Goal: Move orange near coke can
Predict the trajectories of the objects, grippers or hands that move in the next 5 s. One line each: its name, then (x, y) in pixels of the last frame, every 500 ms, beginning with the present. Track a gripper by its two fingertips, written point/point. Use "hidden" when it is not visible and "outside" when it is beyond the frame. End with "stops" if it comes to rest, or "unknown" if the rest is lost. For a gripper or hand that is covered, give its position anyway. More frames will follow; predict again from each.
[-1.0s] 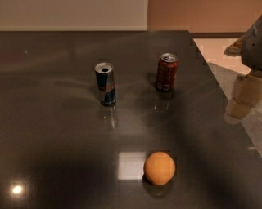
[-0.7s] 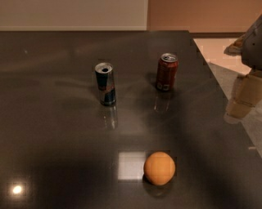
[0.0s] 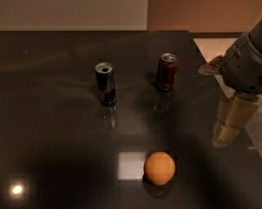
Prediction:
orange: (159, 168) (159, 168) (159, 168) (159, 168) (159, 168) (159, 168) (159, 166) (161, 154) (169, 126) (179, 103) (182, 94)
robot gripper: (200, 71)/(218, 145) (180, 89)/(207, 166) (165, 104)/(197, 182) (158, 114)/(191, 194) (152, 123)/(187, 205) (148, 133)/(181, 206) (149, 142)/(170, 191) (154, 137)/(165, 171) (165, 111)/(170, 141) (176, 93)/(178, 117) (181, 86)/(180, 106)

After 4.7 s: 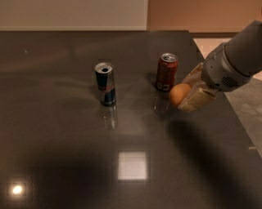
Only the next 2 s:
orange: (182, 96) (183, 93) (184, 91) (183, 90) (182, 90)
robot gripper: (179, 87)/(180, 109) (182, 85)/(180, 105) (184, 83)/(181, 102) (184, 83)/(179, 101) (183, 82)/(179, 100)

